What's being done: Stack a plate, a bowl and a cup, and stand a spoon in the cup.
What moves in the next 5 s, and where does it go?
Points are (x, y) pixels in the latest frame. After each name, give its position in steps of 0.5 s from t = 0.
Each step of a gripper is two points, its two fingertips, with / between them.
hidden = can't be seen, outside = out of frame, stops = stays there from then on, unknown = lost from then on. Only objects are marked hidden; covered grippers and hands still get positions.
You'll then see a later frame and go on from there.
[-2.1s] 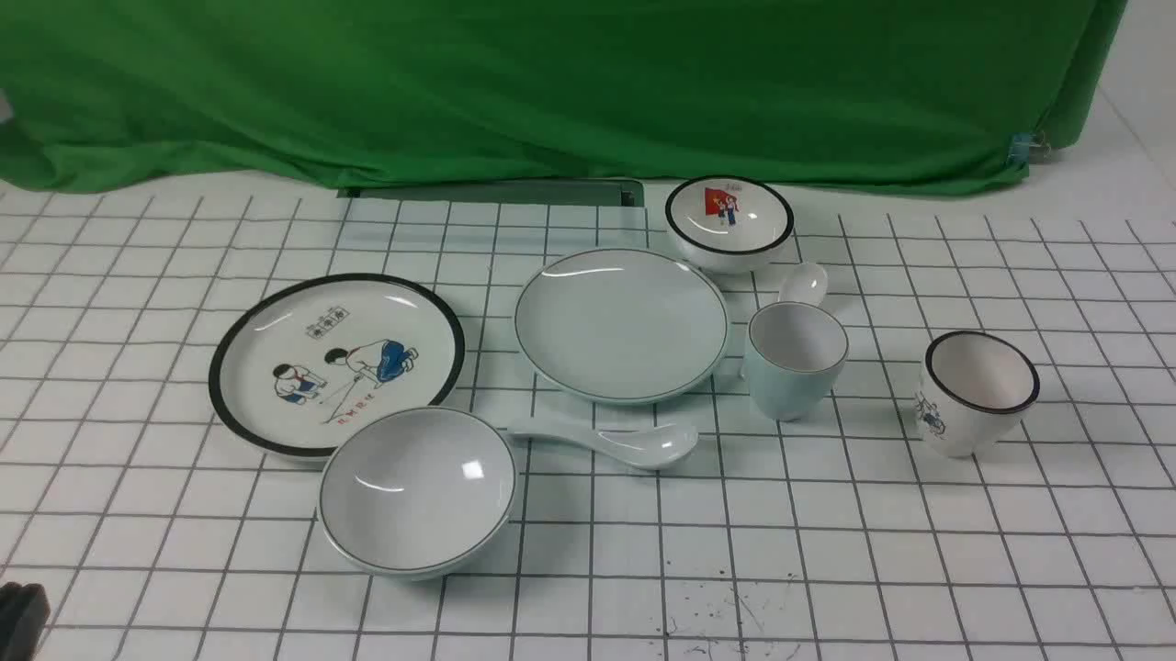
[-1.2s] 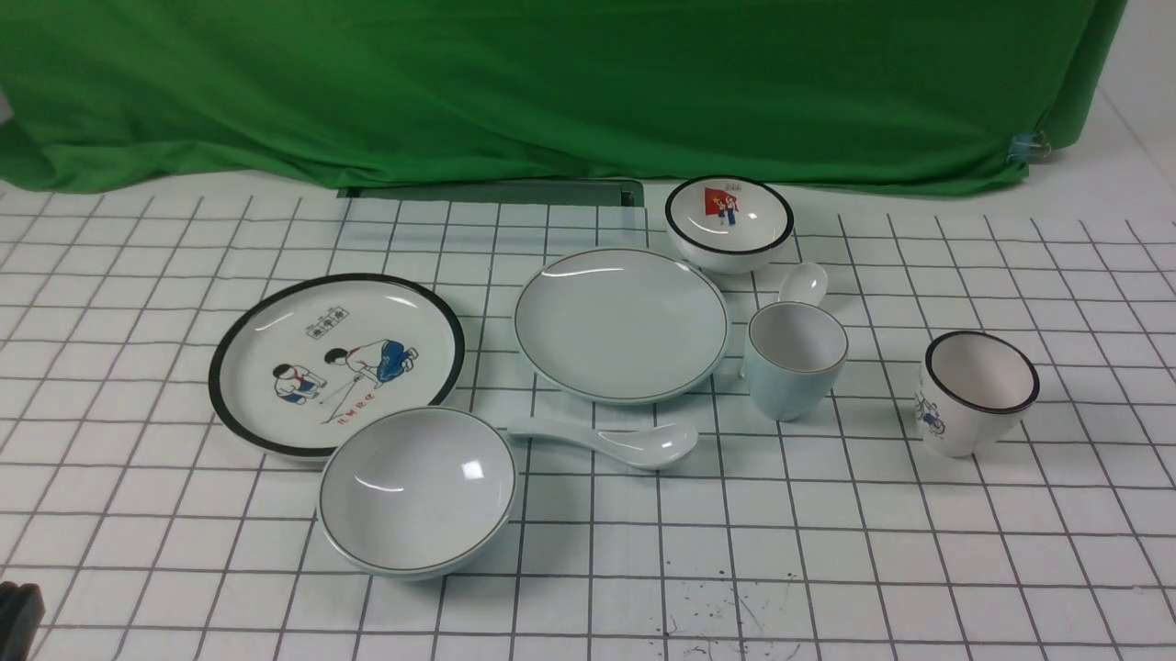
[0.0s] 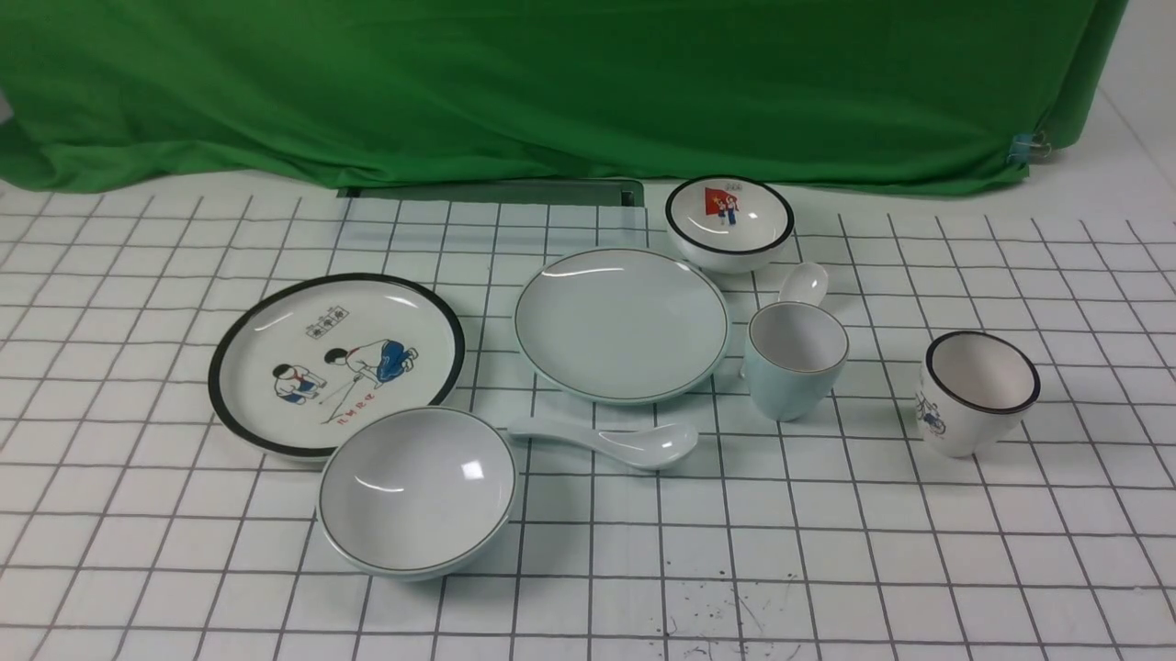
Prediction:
pale blue bowl: (417, 492) (417, 492) (417, 492) (417, 492) (439, 500) (461, 509) (520, 399) (604, 260) (617, 304) stops
robot's left gripper: outside outside (248, 475)/(251, 474) (334, 489)/(397, 486) (365, 494)/(370, 494) (364, 480)/(419, 478) (442, 441)/(445, 442) (572, 222)/(574, 222) (544, 289)/(567, 290) (501, 124)/(560, 128) (397, 247)/(442, 252)
robot's right gripper: outside outside (1074, 540)/(1077, 539) (911, 582)/(913, 581) (908, 584)/(910, 582) (907, 579)/(909, 577) (905, 575)/(908, 573) (901, 569)/(903, 567) (897, 582)/(905, 575) (799, 350)/(846, 329) (796, 345)/(833, 324)

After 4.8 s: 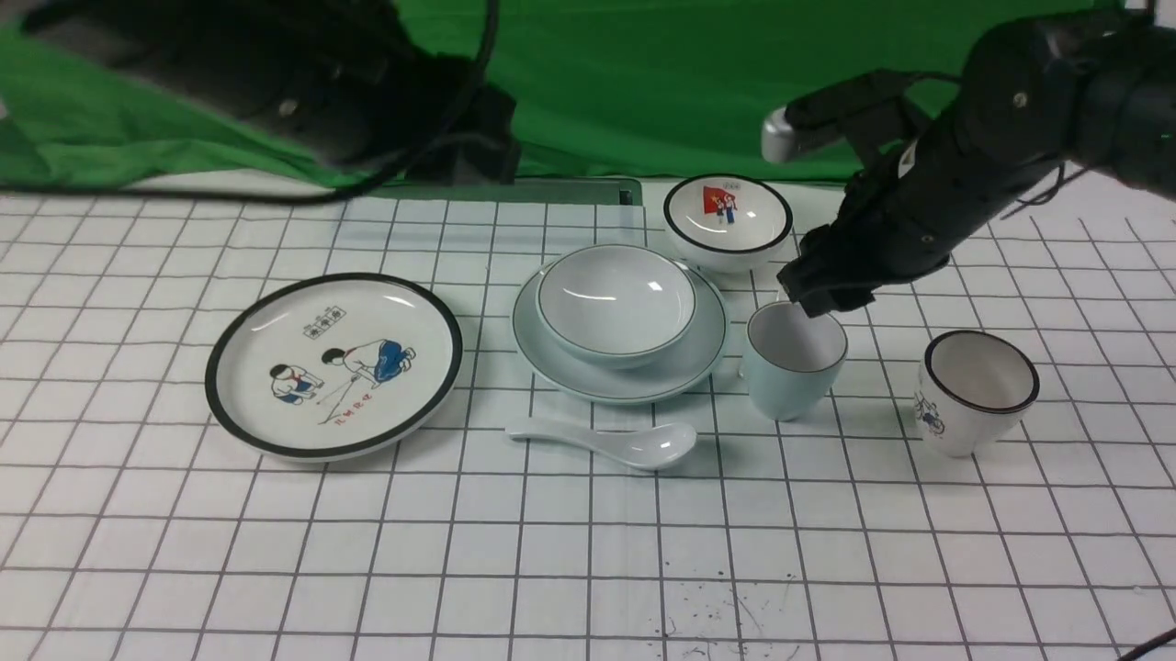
pale blue cup: (794, 360) (788, 356) (683, 312) (631, 289) stops
plain white ceramic spoon: (608, 442) (608, 442) (608, 442) (608, 442) (608, 442) (589, 454) (492, 514) (396, 574) (260, 553) (211, 549) (226, 517)
robot's left gripper: (457, 161)/(506, 164) (367, 351)/(408, 355) (367, 334)/(409, 332) (372, 344)/(413, 342) (374, 348)/(415, 347) (388, 387)/(428, 386) (392, 396)/(431, 393) (411, 487)/(464, 479) (425, 528)/(504, 533) (296, 483)/(375, 506) (273, 507)/(338, 533)
robot's right gripper: (798, 312)/(840, 294) (808, 332)/(814, 327) (665, 201)/(673, 197) (653, 268)/(674, 259) (666, 204)/(704, 188) (702, 379)/(712, 374) (642, 454)/(643, 453) (630, 467)/(631, 465) (776, 295)/(779, 292) (787, 419)/(791, 415) (772, 412)/(776, 409)

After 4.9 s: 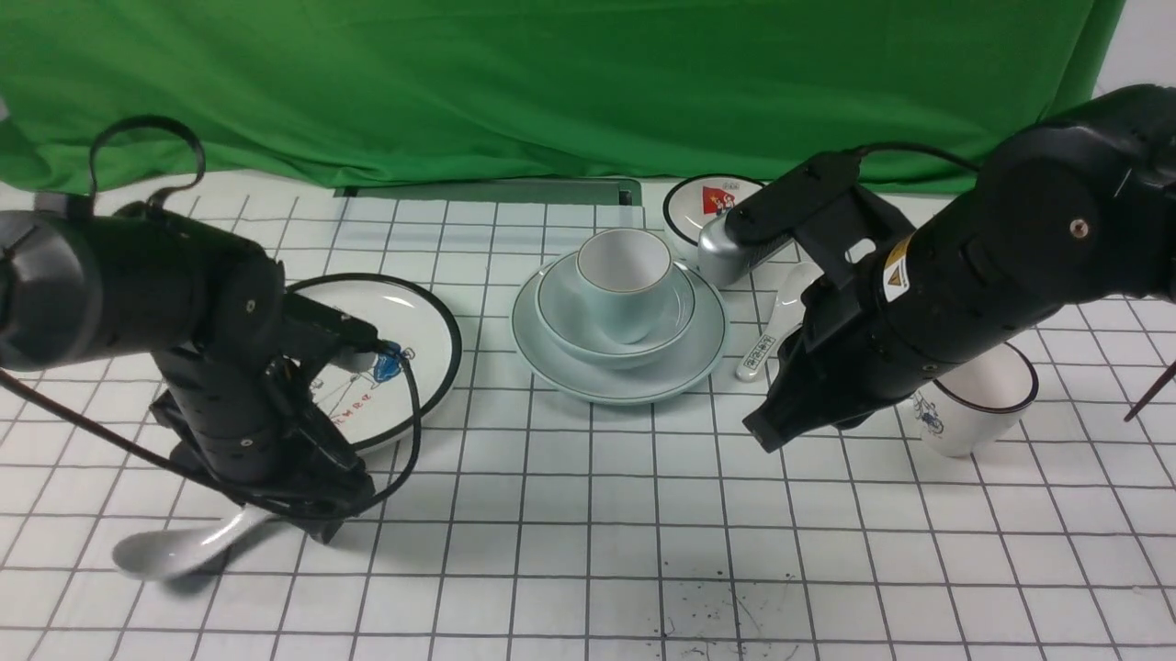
plain white ceramic spoon: (202, 540) (324, 427) (438, 327) (526, 282) (614, 237) (629, 228) stops
robot's left gripper: (270, 505)/(339, 533) (310, 513)/(313, 514) (471, 178)/(474, 179) (574, 101)/(578, 102) (633, 157)/(642, 160) (586, 111)/(627, 127) outside (136, 299)/(136, 299) (191, 510)/(191, 510) (94, 605)/(95, 605) (98, 615)/(100, 615)
robot's right gripper: (772, 412)/(776, 409) (771, 411)/(776, 408) (786, 418)/(791, 414) (881, 356)/(888, 349) (941, 368)/(949, 360) outside (1081, 507)/(1082, 506) (1036, 616)/(1040, 613) (1031, 629)/(1042, 621) stops

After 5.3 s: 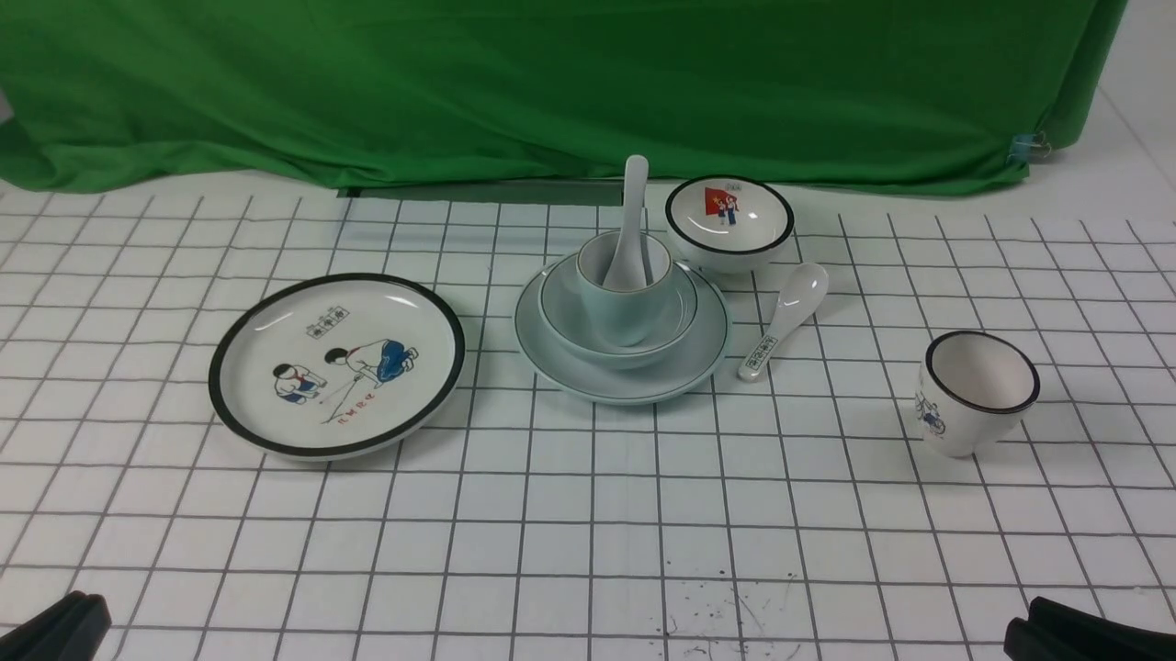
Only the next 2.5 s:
robot's right gripper: (1025, 634)/(1048, 617) (1070, 626)/(1098, 607) outside outside stops

